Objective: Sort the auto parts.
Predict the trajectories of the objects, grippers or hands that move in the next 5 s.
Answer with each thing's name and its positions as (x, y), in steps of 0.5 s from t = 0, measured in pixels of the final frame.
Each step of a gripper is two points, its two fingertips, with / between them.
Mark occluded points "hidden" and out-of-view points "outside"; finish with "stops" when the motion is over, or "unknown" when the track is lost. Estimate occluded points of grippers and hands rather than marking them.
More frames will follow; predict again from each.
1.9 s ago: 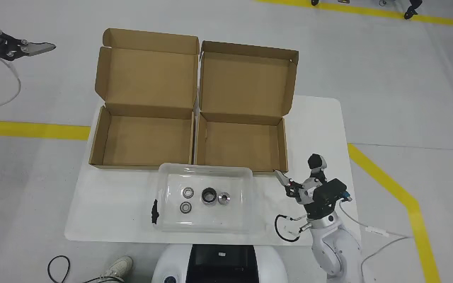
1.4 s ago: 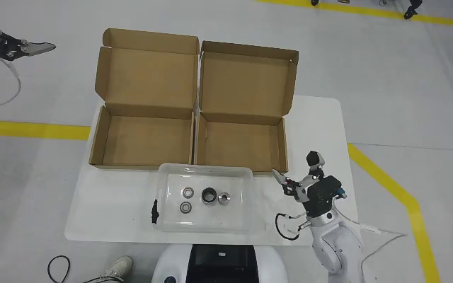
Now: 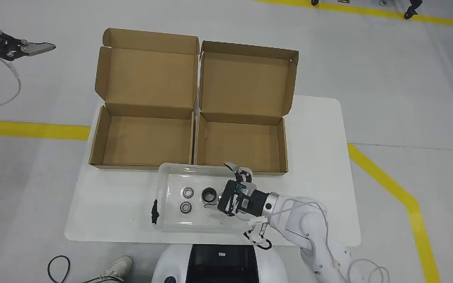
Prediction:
large dark metal sleeve: (209, 196) (209, 196) (209, 196) (209, 196) (209, 196) (209, 196) (202, 195) (195, 179) (188, 158) (184, 143) (187, 135)
robot's right gripper: (206, 211)/(225, 163) (201, 221)/(213, 172) (200, 219)/(206, 178) (204, 218)/(210, 180) (203, 216)/(208, 183) (205, 206)/(207, 189) (196, 207)/(198, 189) (181, 203)/(184, 183) (171, 182)/(176, 156) (176, 157)/(183, 126) (178, 147)/(186, 119)

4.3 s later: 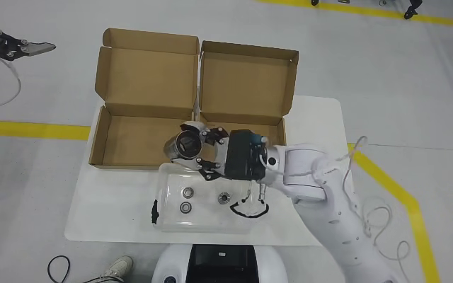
large dark metal sleeve: (183, 146) (186, 138) (189, 130) (198, 131) (206, 129) (213, 135) hidden hidden hidden (219, 143) (219, 143)
robot's right gripper: (173, 165)/(179, 136) (178, 151)/(185, 121) (174, 145)/(183, 121) (185, 141)/(195, 124) (195, 136)/(206, 122) (202, 139)/(213, 127) (202, 141)/(213, 131) (204, 143)/(218, 130) (196, 140)/(212, 124) (193, 172)/(207, 143) (202, 206)/(208, 177)

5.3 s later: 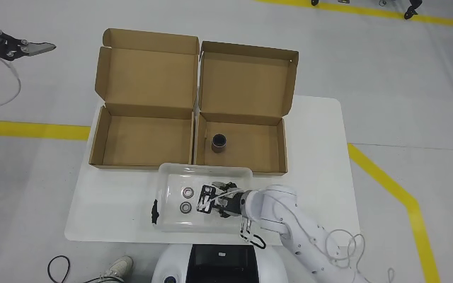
silver metal cylinder: hidden hidden hidden hidden (170, 202) (173, 171) (203, 145) (206, 142) (208, 140) (220, 140) (233, 142)
robot's right gripper: (211, 212)/(217, 186) (217, 211)/(222, 190) (220, 207)/(223, 196) (206, 208)/(207, 201) (162, 216)/(162, 207) (168, 181)/(170, 170) (203, 152)/(206, 140) (210, 144)/(214, 129) (202, 148)/(207, 137) (213, 143)/(218, 137) (229, 142)/(234, 137)

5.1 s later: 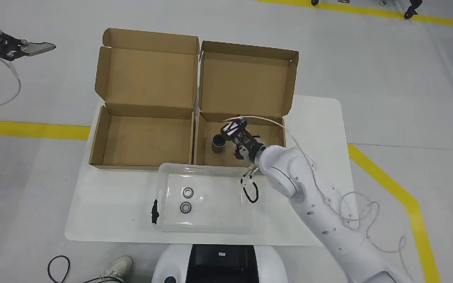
robot's right gripper: (232, 143)/(237, 139) (233, 148)/(238, 144) (232, 149)/(236, 145) (229, 151)/(239, 143) (226, 149)/(236, 139) (206, 165)/(217, 148) (183, 199)/(191, 180) (183, 204)/(191, 186) (179, 204)/(189, 184) (180, 203)/(190, 184) (184, 196)/(188, 189)

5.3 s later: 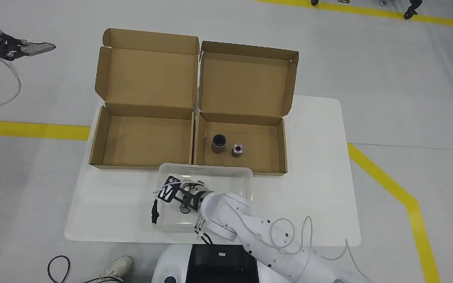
small roller bearing: (188, 192) (191, 192) (194, 191) (196, 190) (194, 189) hidden (165, 163) (163, 137) (169, 120) (174, 115) (178, 123)
robot's right gripper: (182, 193)/(185, 188) (191, 191)/(193, 187) (187, 198)/(196, 183) (189, 194)/(195, 184) (187, 188)/(189, 185) (170, 195)/(172, 192) (162, 171)/(164, 166) (158, 144)/(160, 138) (167, 132)/(169, 125) (175, 127)/(177, 120) (171, 133)/(173, 127)

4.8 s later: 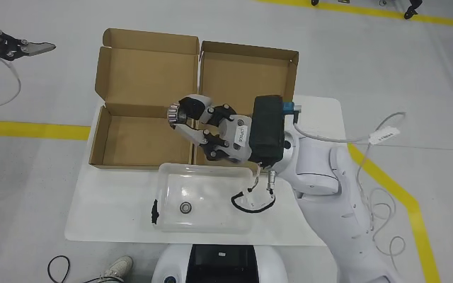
small roller bearing: (177, 115) (180, 135) (182, 150) hidden hidden hidden hidden hidden (169, 144) stops
robot's right gripper: (175, 127)/(177, 120) (176, 142)/(178, 138) (179, 155)/(181, 152) (165, 151)/(167, 148) (155, 150)/(156, 147) (157, 149)/(159, 146) (154, 148)/(162, 135) (140, 149)/(148, 133) (162, 183)/(168, 164) (177, 209)/(179, 192) (182, 216)/(183, 195)

